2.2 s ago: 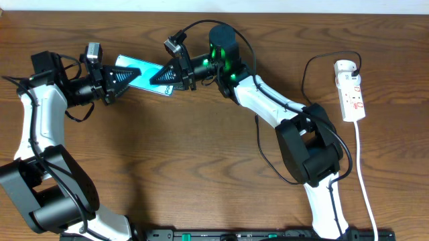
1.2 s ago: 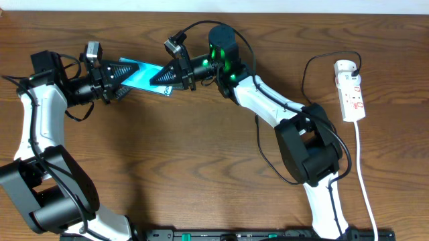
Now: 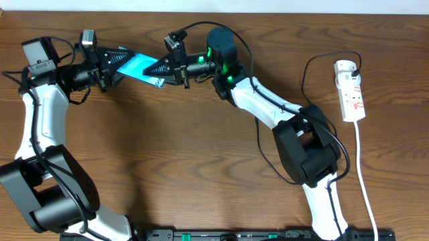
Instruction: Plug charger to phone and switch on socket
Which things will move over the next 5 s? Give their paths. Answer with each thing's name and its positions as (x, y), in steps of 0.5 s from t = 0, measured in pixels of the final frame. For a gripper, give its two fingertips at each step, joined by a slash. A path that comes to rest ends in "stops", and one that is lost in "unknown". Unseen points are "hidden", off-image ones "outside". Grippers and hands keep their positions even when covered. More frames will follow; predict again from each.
blue-screen Galaxy smartphone: (139, 68) (136, 60) (135, 55) (136, 55) (138, 56) (139, 58) (139, 58) (138, 58) (126, 58) (123, 62) (139, 64)
robot's left gripper: (135, 61)/(134, 54) (130, 51)/(130, 45) (134, 42)/(134, 37) (134, 40)/(134, 39) (134, 40)/(134, 39) (138, 40)/(138, 39) (138, 40)/(138, 39) (138, 40)/(138, 39) (117, 39)/(117, 38) (116, 41)/(115, 40) (137, 42)/(137, 42)
robot's right gripper: (146, 74)/(146, 74) (143, 68)/(143, 68) (140, 63)/(140, 63) (140, 62)/(140, 62) (140, 62)/(140, 63) (137, 63)/(139, 71) (137, 62)/(139, 71) (135, 55)/(141, 78) (147, 48)/(153, 73) (171, 56)/(175, 71) (183, 55)/(191, 74)

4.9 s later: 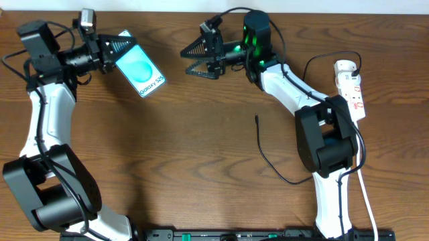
blue-screen Galaxy smartphone: (139, 64) (140, 65) (152, 71) (160, 79) stops
robot's left gripper: (137, 42)/(137, 42) (137, 43)/(137, 42) (154, 53)/(154, 53) (158, 62)/(158, 61) stops
robot's right gripper: (182, 54)/(187, 70) (210, 83)/(231, 98) (251, 87)/(284, 93) (256, 102)/(288, 103) (251, 121)/(275, 119) (252, 129)/(268, 129) (251, 128)/(263, 129) (250, 123)/(261, 124) (250, 122)/(258, 122) (252, 121)/(255, 122) (252, 121)/(254, 121)

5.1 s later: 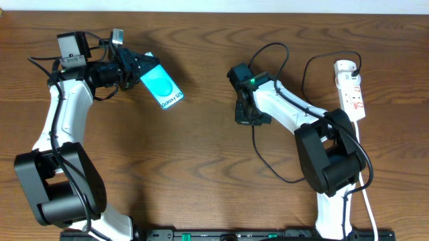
black charger cable: (306, 121) (305, 121) (305, 121) (305, 121) (304, 121) (304, 121) (304, 121) (303, 121) (300, 120) (289, 117) (280, 114)
robot's right gripper: (252, 121)/(254, 121) (252, 122)/(252, 122) (249, 126)/(258, 126) (248, 127)/(252, 128) (250, 128)/(250, 128) (250, 127)/(250, 127) (250, 127)/(250, 127) (249, 128)/(249, 128) (243, 125)/(243, 125) (222, 115)/(222, 115) (198, 112)/(198, 112)

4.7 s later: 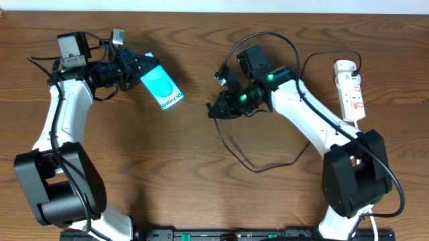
blue-screen Galaxy smartphone: (160, 81) (160, 79) (160, 76) (160, 74) (160, 71) stops
black charger cable: (285, 116) (278, 113) (274, 112) (271, 112) stops
robot's left gripper: (158, 63)/(158, 62) (158, 60)/(159, 59) (160, 56)/(160, 56) (160, 54)/(160, 53) (159, 49)/(159, 49) stops
robot's right gripper: (211, 115)/(211, 115) (196, 112)/(196, 112) (190, 110)/(190, 110) (187, 113)/(187, 113) (185, 112)/(185, 112) (180, 113)/(180, 113) stops

